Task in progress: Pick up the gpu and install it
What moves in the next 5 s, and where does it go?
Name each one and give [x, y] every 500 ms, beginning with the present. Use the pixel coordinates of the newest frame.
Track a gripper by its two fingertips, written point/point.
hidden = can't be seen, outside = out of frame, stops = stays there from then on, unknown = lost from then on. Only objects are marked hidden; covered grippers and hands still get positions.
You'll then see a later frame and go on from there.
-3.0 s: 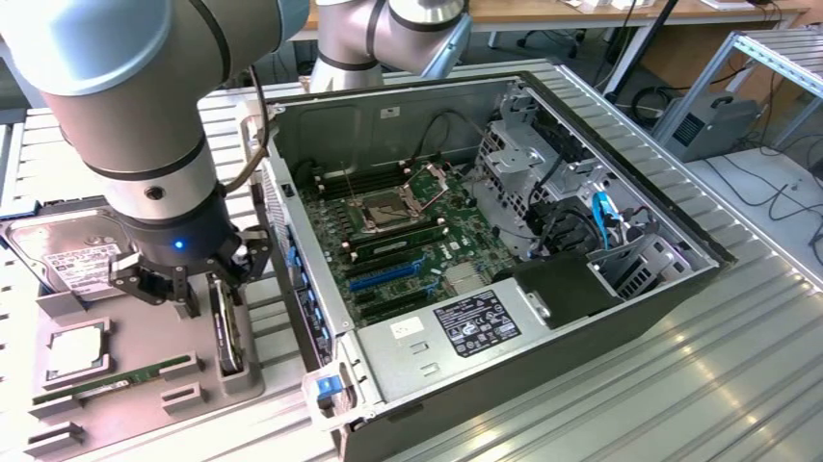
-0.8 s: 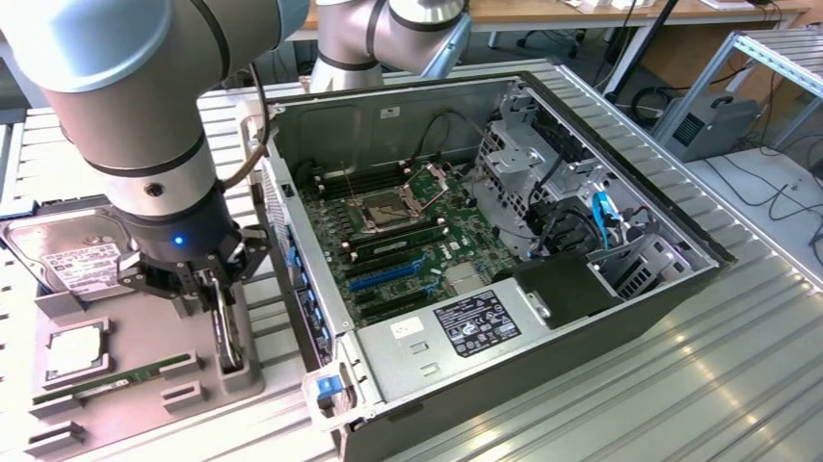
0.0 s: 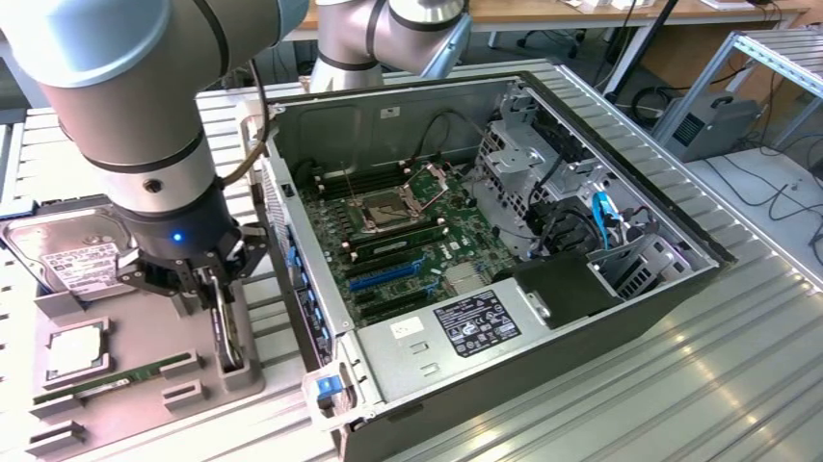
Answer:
graphics card: [224, 321] [219, 312] [215, 304] [213, 297] [211, 290] [209, 282] [208, 280] [208, 278] [207, 276] [204, 266] [200, 255]
gripper: [225, 296]/[208, 300] [222, 286]/[204, 290] [218, 274]/[200, 278] [215, 263]/[197, 267] [214, 258]/[196, 262] [213, 256]/[195, 260] [213, 254]/[195, 258] [213, 252]/[195, 256] [212, 249]/[194, 254] [209, 239]/[190, 243] [204, 225]/[185, 229]

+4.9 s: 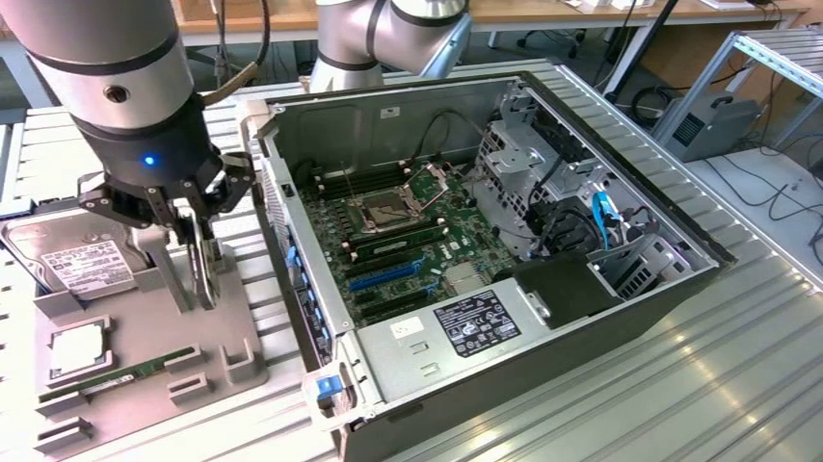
graphics card: [201, 258] [196, 243] [194, 233] [194, 229] [193, 226] [192, 224] [192, 222] stops
gripper: [205, 228]/[186, 232] [200, 214]/[181, 217] [198, 204]/[178, 207] [196, 200]/[177, 204] [196, 198]/[176, 201] [196, 196]/[176, 199] [195, 194]/[176, 197] stops

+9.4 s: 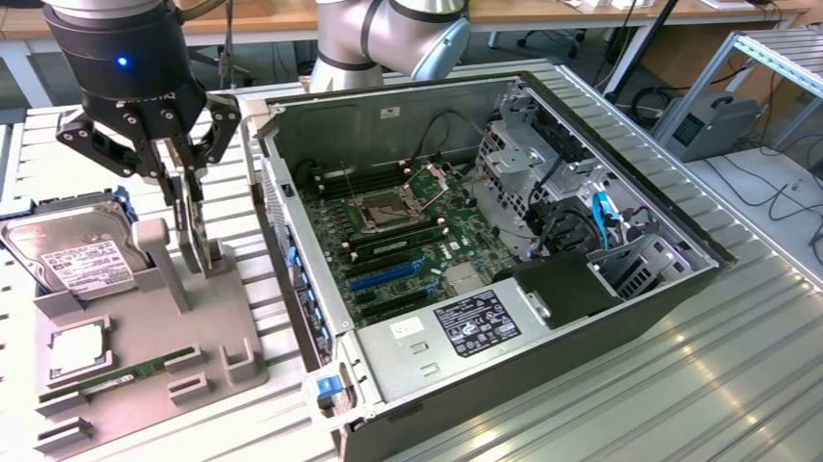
graphics card: [192, 219] [192, 218] [191, 217] [191, 215] [190, 213] [190, 212] [190, 210] [189, 208] stops

